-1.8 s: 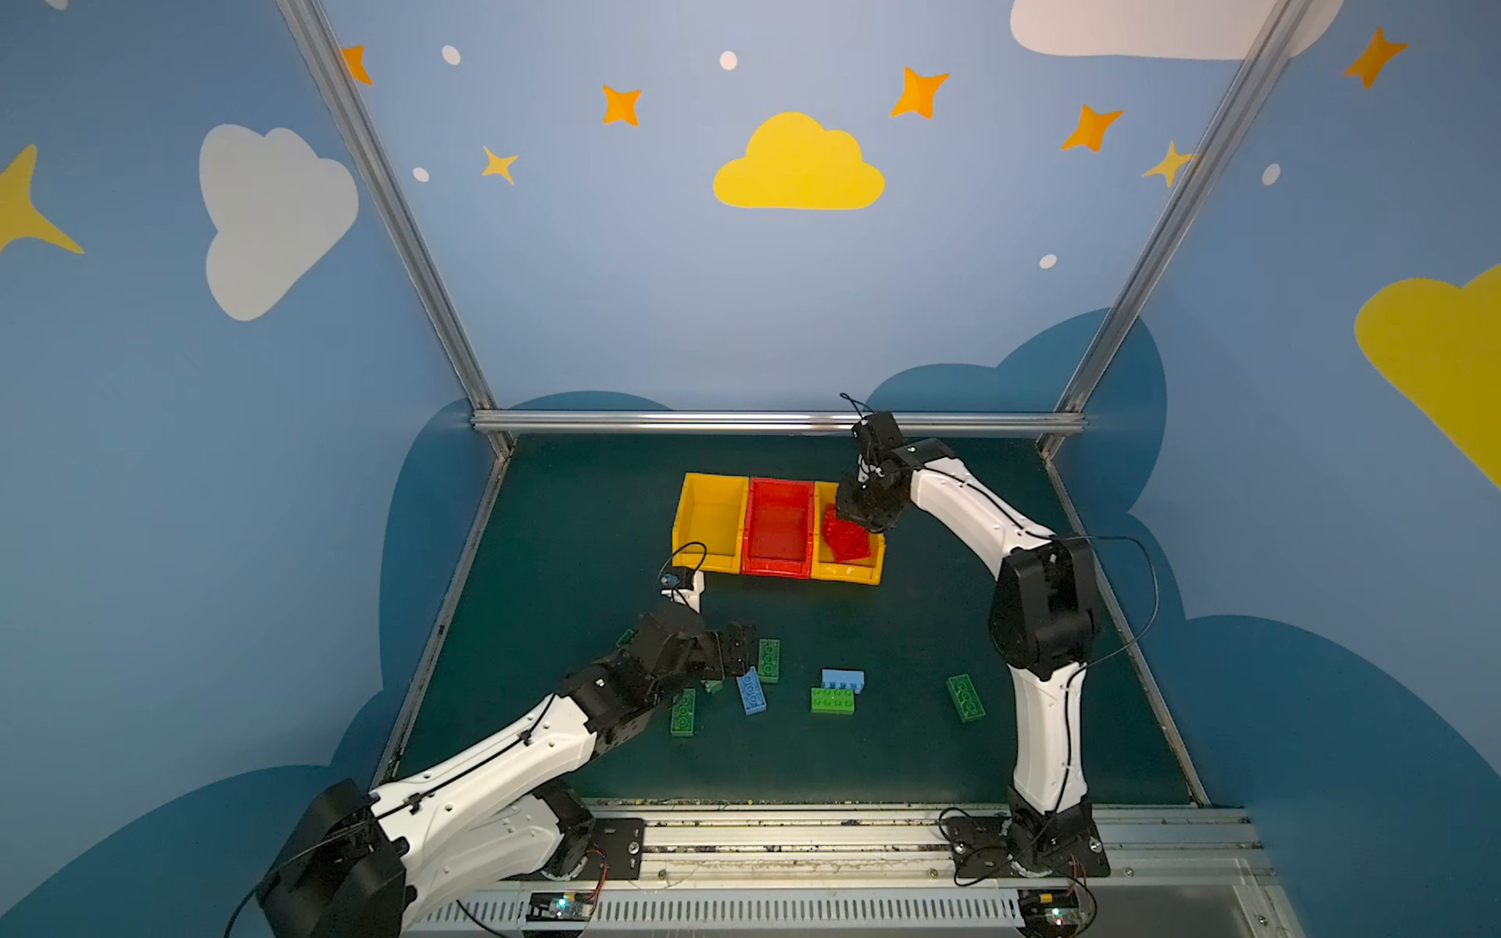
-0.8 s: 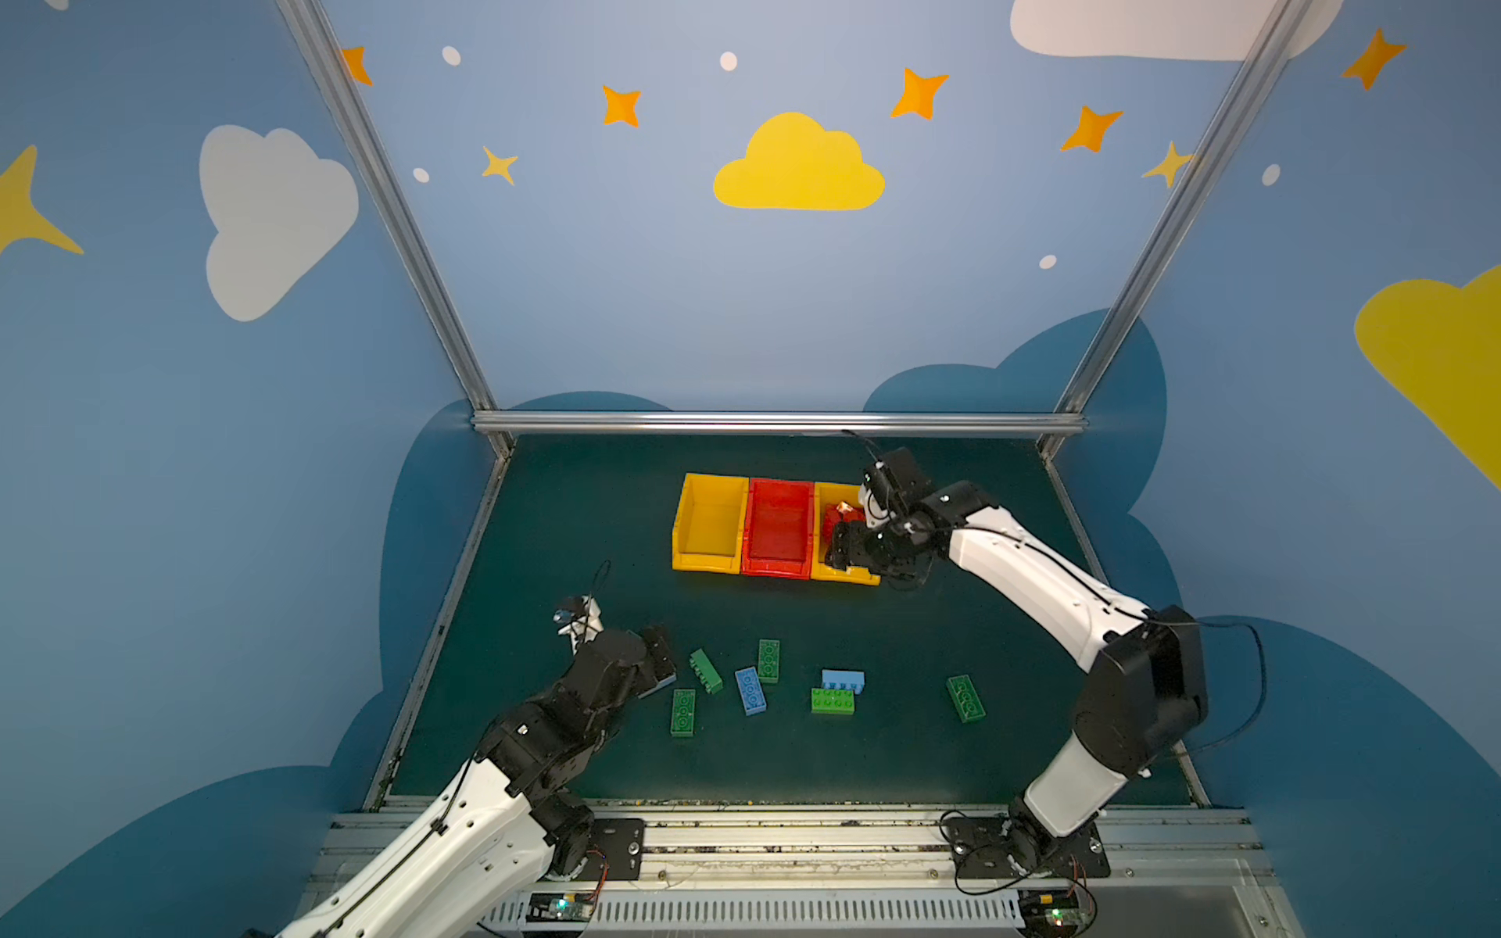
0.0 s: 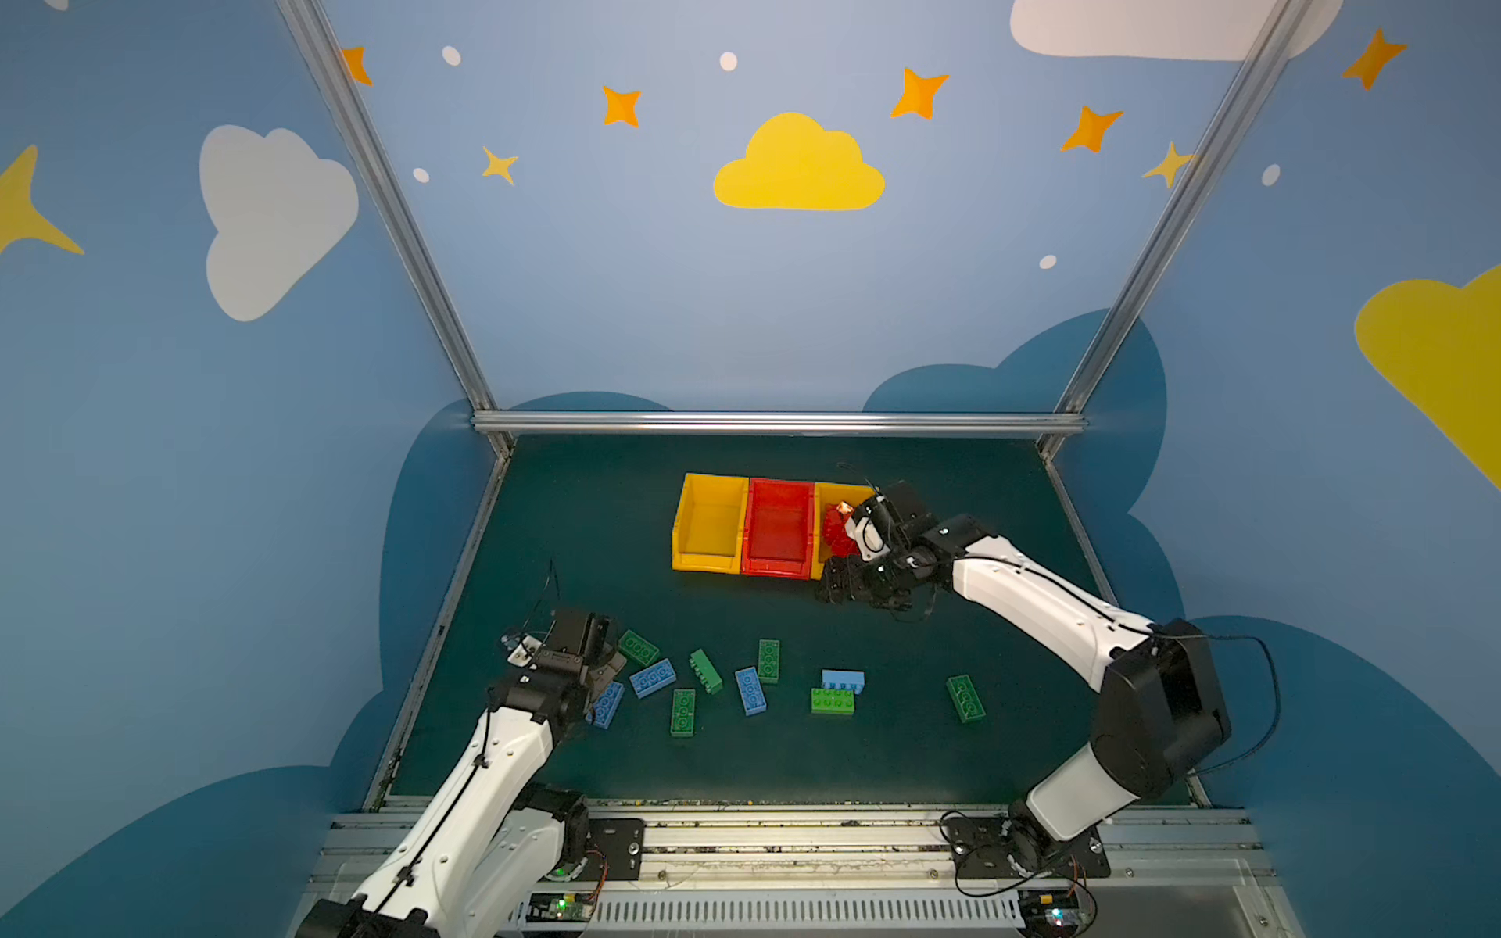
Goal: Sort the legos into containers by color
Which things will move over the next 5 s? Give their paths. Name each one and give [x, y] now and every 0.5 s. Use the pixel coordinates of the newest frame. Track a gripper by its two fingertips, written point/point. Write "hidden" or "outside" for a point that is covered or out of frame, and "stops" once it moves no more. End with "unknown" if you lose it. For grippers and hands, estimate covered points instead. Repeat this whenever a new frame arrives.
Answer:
red lego brick: hidden hidden hidden hidden hidden hidden [610, 643] [651, 592] [764, 548] [849, 517] [854, 518]
left gripper: [600, 645]/[619, 678] [589, 666]/[617, 692] [575, 677]/[610, 690] [570, 685]/[606, 682] [571, 690]/[602, 681] [576, 682]/[605, 668] [591, 650]/[622, 633] [639, 595]/[671, 584] [749, 547]/[778, 539] [828, 512]/[858, 506] [815, 518]/[856, 509]
right gripper: [826, 565]/[818, 600] [818, 570]/[811, 605] [820, 571]/[813, 606] [821, 572]/[814, 607] [822, 572]/[815, 607] [824, 572]/[817, 608] [830, 573]/[823, 611] [853, 578]/[846, 616] [887, 584]/[879, 623] [915, 590]/[906, 631] [925, 596]/[915, 639]

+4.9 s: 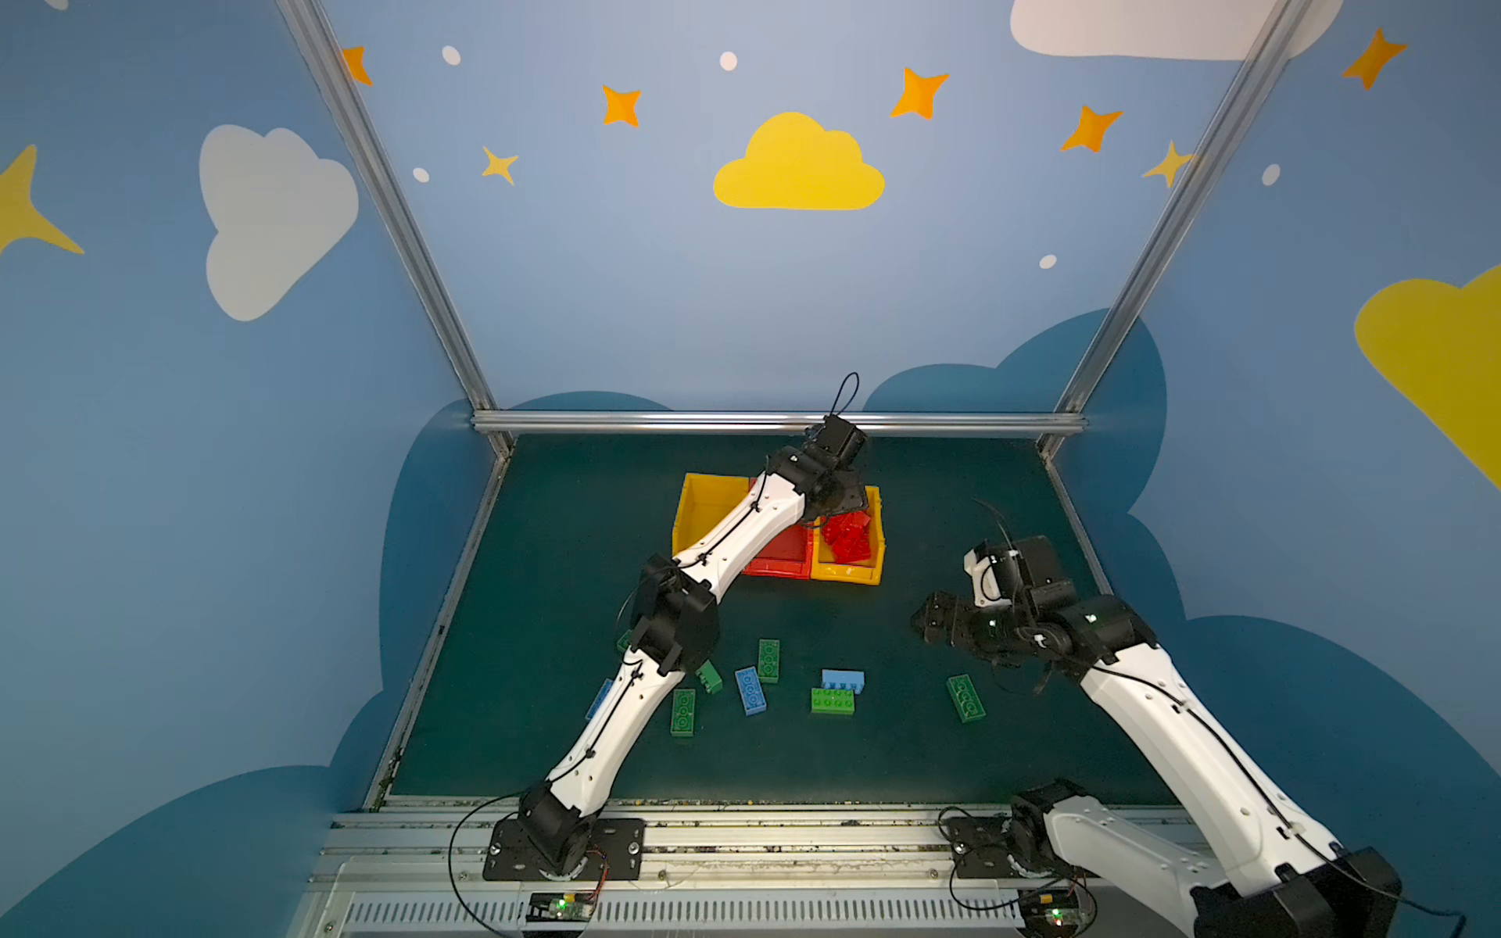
dark green lego brick: [638, 647] hidden [638, 647] [642, 646] [647, 645] [654, 628] [654, 628] [654, 628] [656, 625] [661, 610] hidden
left gripper: [823, 514]/[863, 504] [775, 544]/[819, 535] [636, 654]/[675, 633] [631, 655]/[671, 635] [627, 656]/[667, 637] [644, 602]/[688, 586] [651, 614]/[695, 600] [644, 635]/[685, 622] [642, 638]/[676, 629] [686, 585]/[716, 579] [753, 529]/[787, 525]
right gripper: [924, 596]/[915, 638] [921, 598]/[912, 641] [875, 598]/[868, 640] [856, 592]/[847, 632] [836, 585]/[827, 623] [846, 577]/[837, 617] [862, 577]/[853, 619] [861, 579]/[854, 621] [862, 579]/[855, 621] [874, 580]/[867, 622] [889, 585]/[882, 627]

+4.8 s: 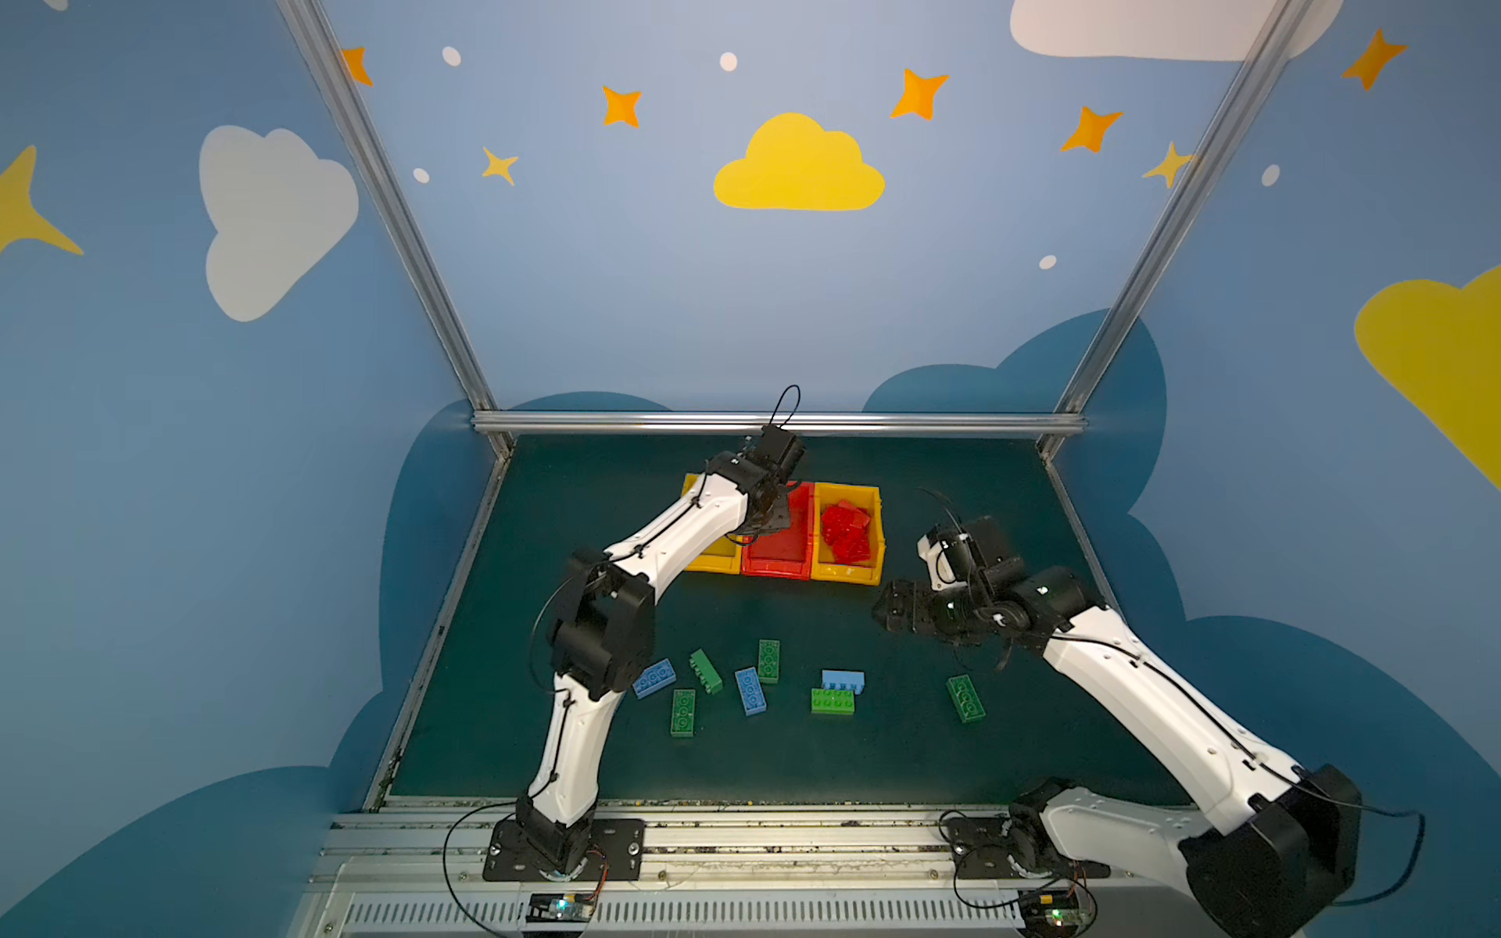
dark green lego brick: [769, 661] [769, 661] [769, 661] [769, 661] [769, 661] [769, 663] [772, 607] [781, 541] [786, 524] stops
left gripper: [746, 532]/[776, 528] [767, 523]/[809, 520] [753, 596]/[797, 597] [754, 643]/[798, 643] [755, 656]/[794, 656] [755, 658]/[788, 658] [758, 602]/[787, 602] [767, 529]/[799, 529] [743, 559]/[781, 557] [700, 638]/[744, 632] [690, 677]/[729, 668]
right gripper: [884, 584]/[877, 626] [898, 586]/[891, 628] [906, 596]/[899, 638] [906, 613]/[899, 655] [908, 617]/[901, 659] [910, 617]/[903, 659] [907, 607]/[900, 651] [907, 597]/[900, 642] [908, 600]/[901, 644] [906, 609]/[899, 652] [900, 616]/[893, 658]

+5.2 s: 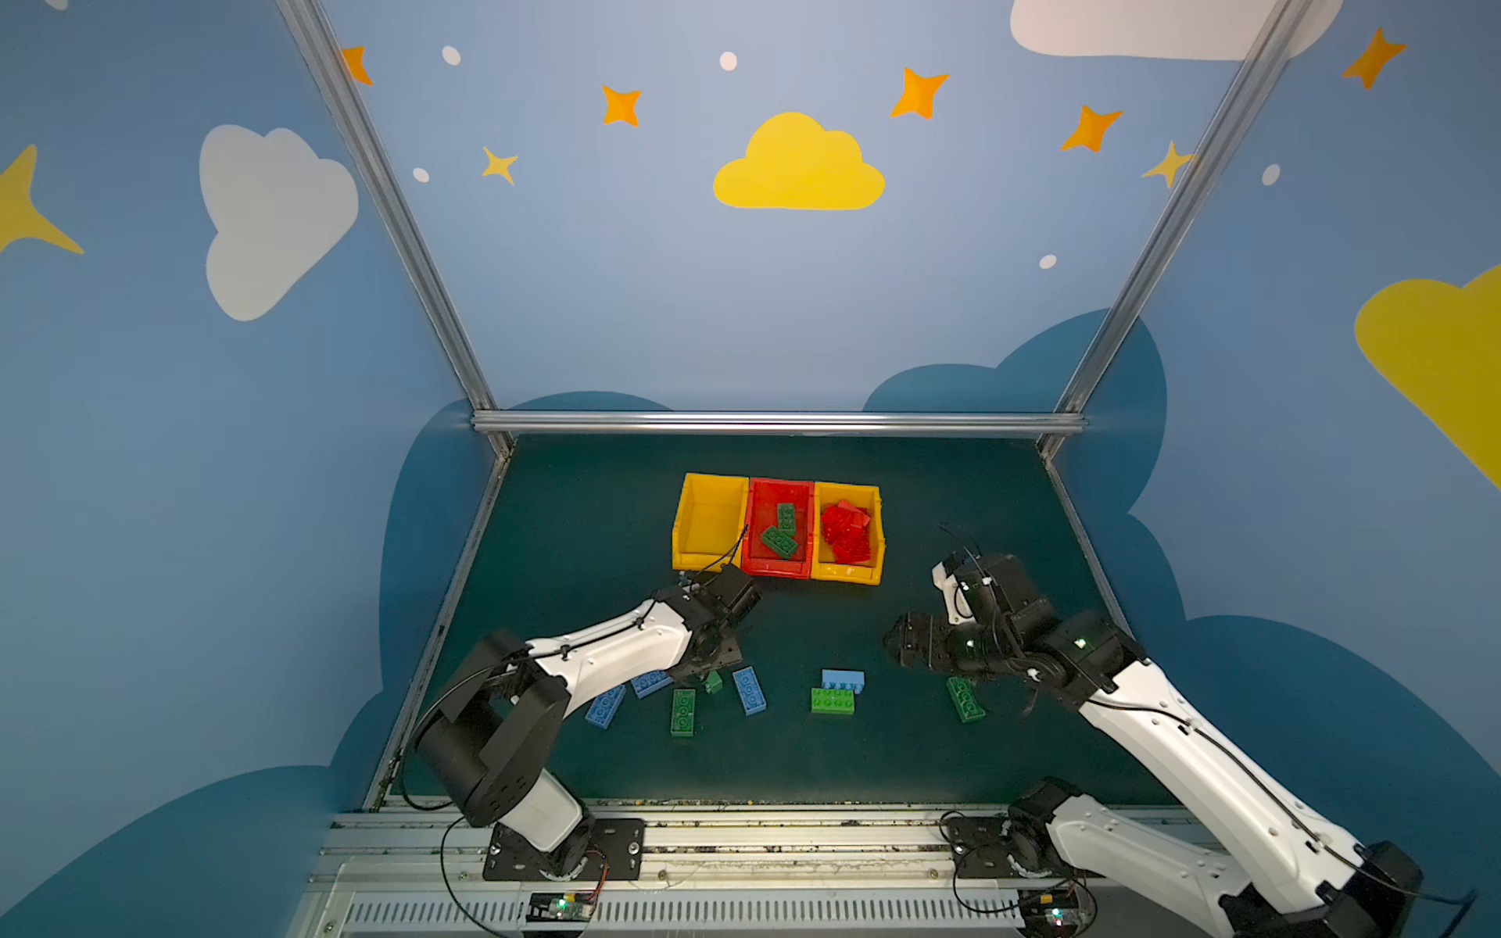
dark green lego brick: [706, 671] [708, 673] [735, 613] [769, 523] stops
dark green lego brick: [683, 713] [683, 713] [683, 713] [683, 713] [683, 713] [683, 713] [683, 713] hidden hidden [781, 521] [785, 515]
left gripper: [692, 680]/[729, 671] [697, 682]/[725, 671] [724, 617]/[752, 608] [759, 525]/[790, 519] [741, 558]/[786, 553] [693, 656]/[736, 648] [664, 725]/[708, 716] [679, 712]/[709, 706] [713, 636]/[746, 632] [759, 521]/[799, 519] [728, 569]/[771, 563]
right gripper: [898, 617]/[891, 659] [896, 617]/[889, 659] [896, 607]/[889, 651] [896, 594]/[889, 637] [889, 597]/[883, 639] [863, 623]/[857, 665] [845, 640]/[840, 682] [851, 635]/[846, 678] [869, 617]/[864, 660] [890, 593]/[883, 635] [872, 630]/[866, 670]

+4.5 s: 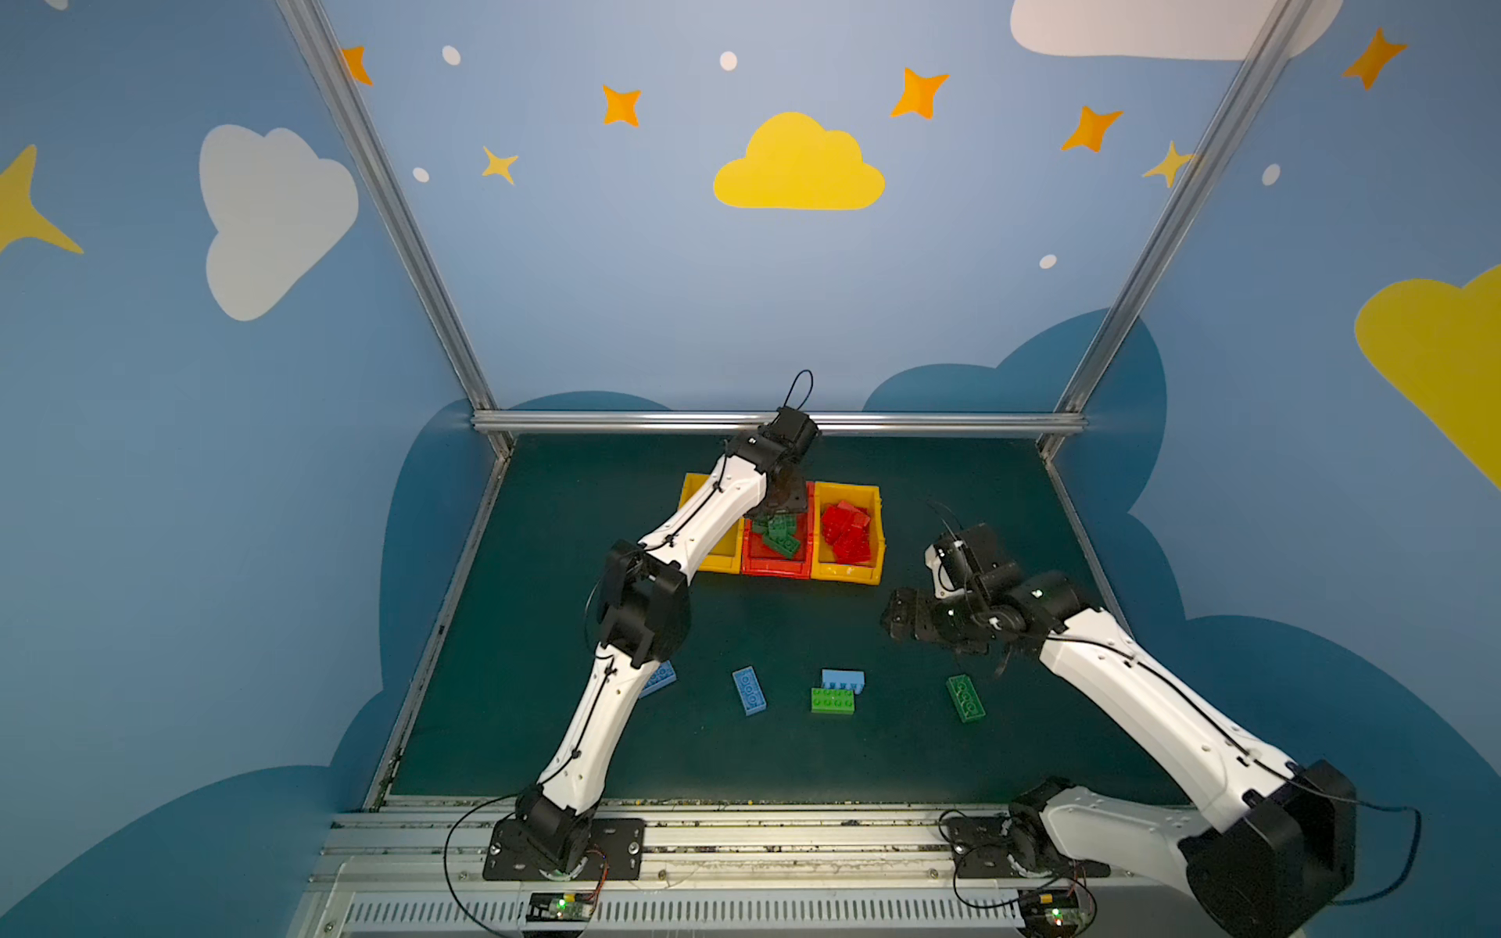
bright green lego brick: [833, 699] [833, 699] [833, 699] [833, 699] [831, 697] [820, 665] [802, 558] [778, 542] stops
left gripper: [762, 514]/[802, 511] [725, 573]/[769, 567] [685, 628]/[718, 639] [662, 657]/[674, 697] [664, 656]/[676, 698] [667, 651]/[682, 690] [671, 632]/[691, 666] [676, 614]/[697, 648] [705, 613]/[717, 656] [762, 635]/[760, 680] [753, 633]/[751, 680]
right gripper: [891, 591]/[884, 633] [870, 632]/[865, 673] [839, 658]/[835, 698] [809, 667]/[805, 703] [818, 681]/[818, 711] [815, 650]/[814, 676] [792, 533]/[789, 561] [786, 509]/[783, 542] [855, 567]/[857, 602] [938, 661]/[968, 696] [931, 680]/[971, 699]

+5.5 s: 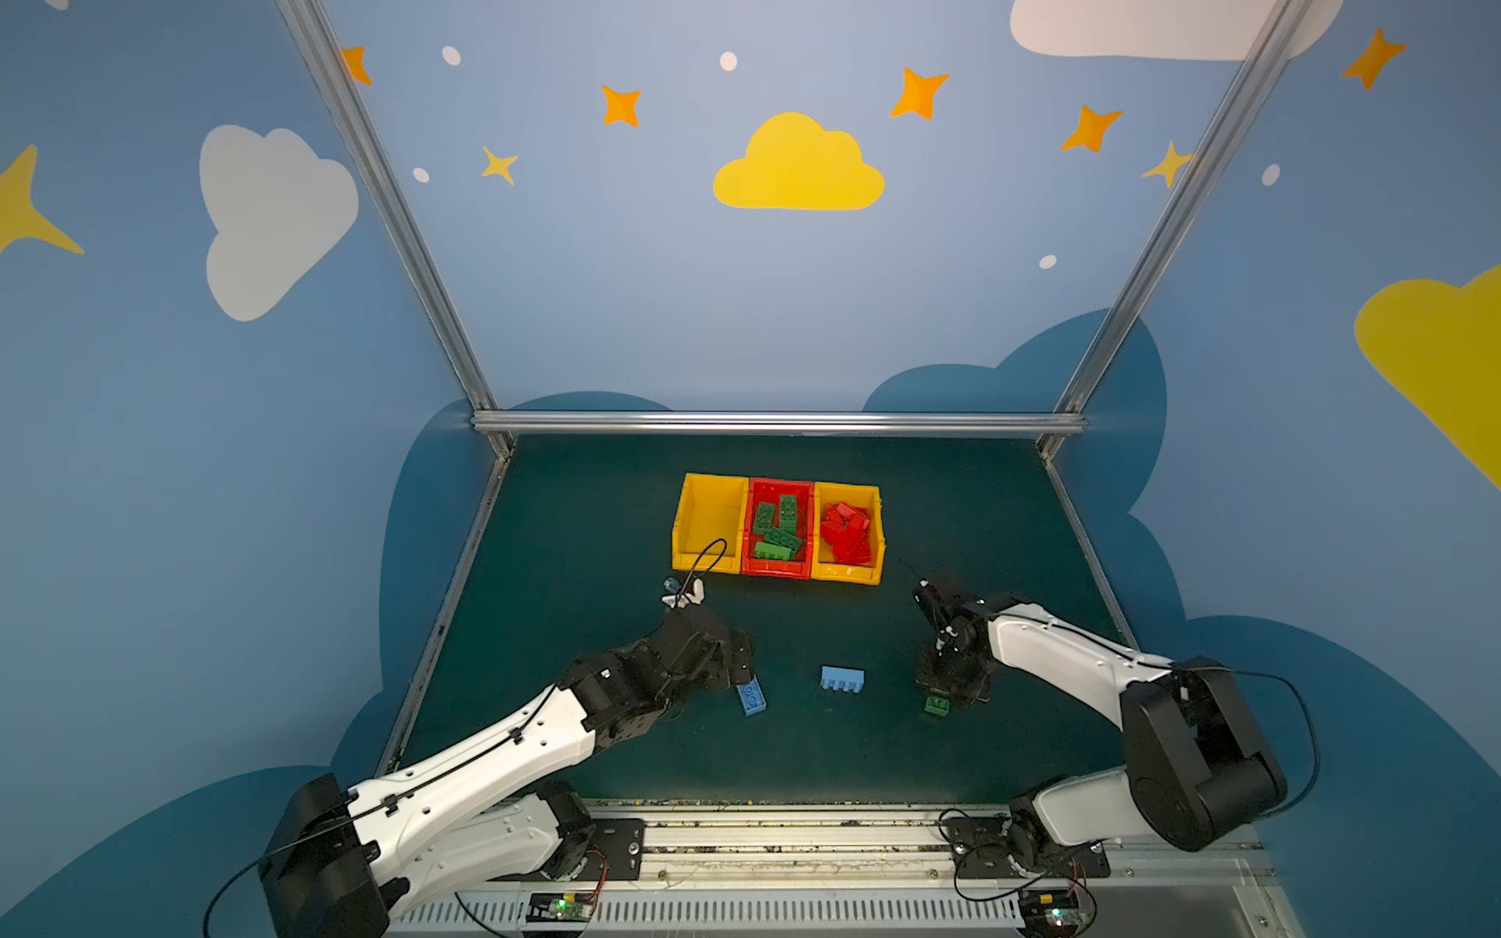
dark green lego brick: [941, 694] [861, 595] [794, 518] [777, 531] stops
blue lego brick: [750, 689] [750, 689] [750, 689] [750, 689] [750, 689] [752, 690] [753, 692] hidden hidden [720, 516] [729, 516]
left gripper: [748, 635]/[748, 680] [710, 625]/[719, 667] [679, 618]/[696, 657] [673, 623]/[692, 659] [719, 670]/[744, 687] [736, 703]/[772, 695] [738, 699]/[771, 690] [728, 646]/[760, 637] [697, 531]/[728, 524] [701, 508]/[742, 500] [701, 514]/[746, 504]
right gripper: [926, 685]/[957, 694] [848, 582]/[871, 598] [784, 499]/[798, 522] [777, 499]/[780, 532] [842, 570]/[838, 609] [887, 604]/[881, 646] [904, 614]/[900, 658] [899, 610]/[895, 652] [895, 598]/[891, 642] [903, 589]/[898, 631] [903, 589]/[898, 631]

